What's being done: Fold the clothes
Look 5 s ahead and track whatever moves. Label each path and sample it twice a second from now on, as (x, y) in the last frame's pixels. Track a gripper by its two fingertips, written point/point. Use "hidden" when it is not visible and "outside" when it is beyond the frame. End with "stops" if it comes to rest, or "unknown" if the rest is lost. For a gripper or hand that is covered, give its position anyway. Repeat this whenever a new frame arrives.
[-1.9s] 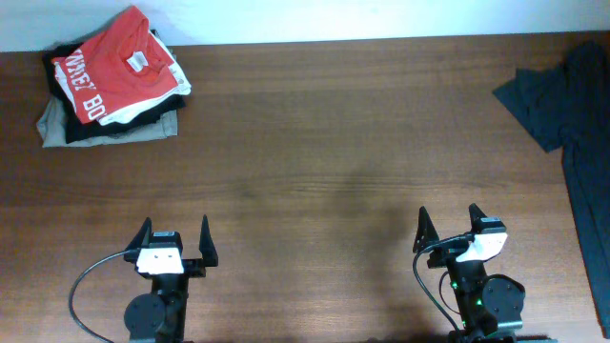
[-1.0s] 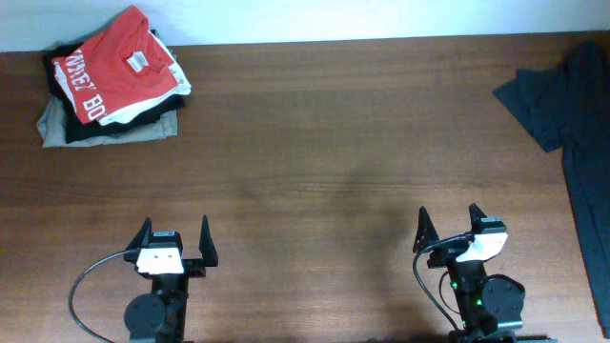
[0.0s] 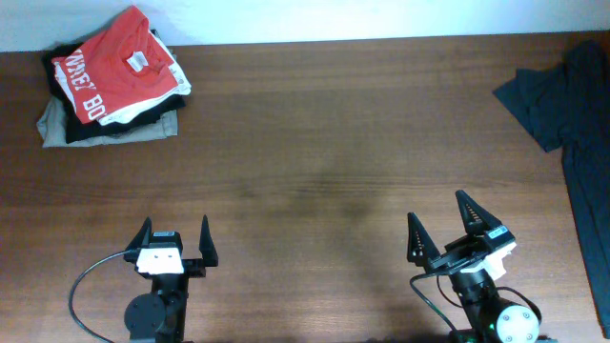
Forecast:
dark green Nike t-shirt: (578, 143) (578, 143) (578, 143) (578, 143) (578, 141) (417, 148) (276, 162) stops
robot's left gripper: (150, 220)/(202, 217) (150, 219)/(202, 217) (150, 220)/(202, 217) (150, 220)/(202, 217) (150, 220)/(202, 217) (150, 220)/(202, 217) (150, 220)/(202, 217) (150, 220)/(202, 217) (177, 170)/(228, 186) (149, 203)/(193, 187) (158, 238)/(188, 221)
robot's right gripper: (412, 212)/(458, 192) (504, 82)/(558, 94) (529, 113)/(570, 116) (525, 129)/(552, 133) (539, 130)/(540, 130) (374, 55)/(375, 55) (307, 101)/(349, 86) (369, 116)/(408, 128) stops

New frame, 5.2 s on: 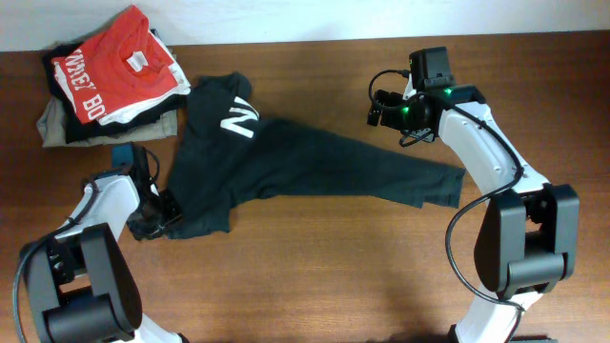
dark green Nike t-shirt: (276, 163) (276, 163) (276, 163) (276, 164) (284, 198) (278, 232) (272, 225) (257, 209) stops
robot's left gripper: (164, 232)/(176, 225) (169, 222)/(169, 222) (173, 218)/(173, 218) (175, 218)/(175, 218) (95, 191)/(95, 191) (126, 183)/(126, 183) (126, 183)/(126, 183) (120, 173)/(120, 173) (130, 177)/(130, 177) stops
robot's right gripper: (371, 114)/(410, 126) (439, 175)/(475, 192) (446, 181)/(455, 185) (449, 190)/(449, 190) (486, 155)/(492, 157) (402, 208)/(424, 210) (397, 251)/(414, 257) (393, 154)/(395, 155) (382, 187)/(410, 192) (370, 211)/(392, 210) (377, 214)/(377, 214)

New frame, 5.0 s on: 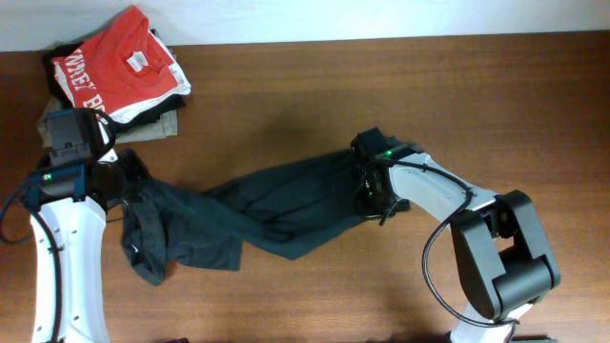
dark green Nike t-shirt: (255, 209) (262, 211) (316, 205) (328, 161) (328, 166) (328, 173) (335, 180) (348, 191) stops
robot's left gripper: (132, 180)/(132, 180) (65, 193)/(65, 193) (76, 32)/(76, 32) (208, 79)/(208, 79) (185, 105)/(185, 105) (183, 143)/(204, 137) (207, 154)/(207, 154) (206, 179)/(206, 179) (189, 156)/(245, 157) (275, 251)/(318, 270) (271, 271)/(302, 285)
robot's right gripper: (377, 214)/(377, 214) (520, 167)/(520, 167) (505, 47)/(505, 48) (494, 83)/(494, 83) (468, 103)/(469, 103) (452, 113)/(463, 117) (449, 146)/(449, 146) (496, 162)/(496, 162) (502, 135)/(550, 163) (490, 173)/(535, 202) (489, 175)/(534, 204)

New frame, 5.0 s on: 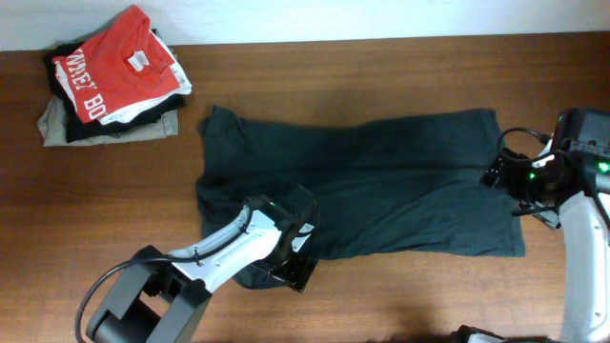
dark green Nike t-shirt: (351, 191) (351, 191) (351, 191) (351, 191) (351, 191) (351, 177) (348, 164) (335, 156) (335, 156) (329, 165) (322, 174)
robot's left gripper: (271, 271)/(302, 285) (262, 282)/(295, 294) (269, 280)/(278, 281) (268, 282)/(268, 282) (268, 282)/(268, 282) (238, 218)/(238, 218) (230, 154)/(230, 154) (196, 140)/(225, 128) (236, 175)/(236, 175) (189, 203)/(189, 203) (157, 176)/(157, 176)
robot's right gripper: (489, 175)/(534, 204) (485, 176)/(528, 205) (483, 166)/(523, 197) (526, 214)/(556, 254) (508, 246)/(515, 259) (514, 228)/(514, 228) (504, 136)/(504, 136) (481, 114)/(495, 129) (458, 140)/(458, 140) (458, 163)/(459, 164) (462, 136)/(472, 142)

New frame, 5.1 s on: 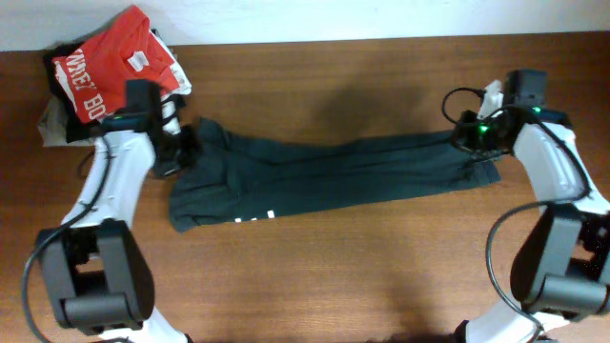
dark green Nike t-shirt: (320, 175) (318, 175) (316, 174) (316, 174) (314, 174) (301, 174) (289, 174) (286, 174) (286, 174) (284, 174) (258, 174)
robot's left gripper: (192, 159)/(192, 159) (209, 168)/(209, 168) (158, 174)/(160, 174) (143, 191)/(181, 170) (146, 191)/(184, 169) (146, 190)/(184, 169) (147, 191)/(185, 170) (148, 191)/(185, 170) (148, 192)/(185, 170) (181, 175)/(212, 156) (228, 174)/(242, 165)
robot's right gripper: (450, 138)/(453, 140) (447, 157)/(447, 157) (455, 133)/(493, 151) (489, 151)/(519, 168) (462, 161)/(470, 164) (427, 146)/(427, 146) (335, 148)/(361, 151) (345, 150)/(345, 150) (347, 118)/(384, 126) (518, 107)/(554, 137) (519, 107)/(554, 137)

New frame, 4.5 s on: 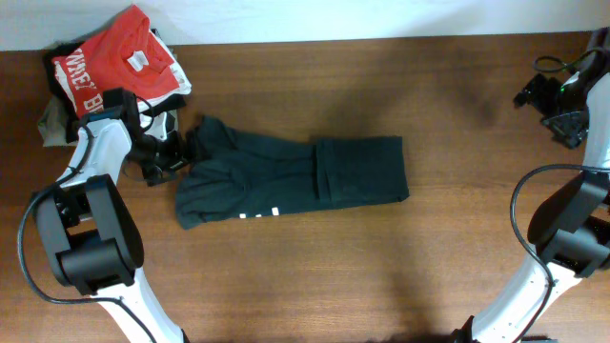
dark green Nike t-shirt: (286, 174) (260, 174) (234, 174) (273, 173) (292, 172) (295, 168) (295, 168) (295, 169) (300, 173) (308, 179) (316, 184)
robot's left gripper: (179, 175)/(211, 156) (225, 175)/(244, 164) (166, 179)/(167, 178) (245, 142)/(245, 142) (313, 156)/(329, 158) (248, 134)/(266, 132) (318, 138)/(329, 138) (334, 138)/(348, 140) (295, 175)/(321, 176) (338, 195)/(363, 201) (341, 158)/(368, 164)

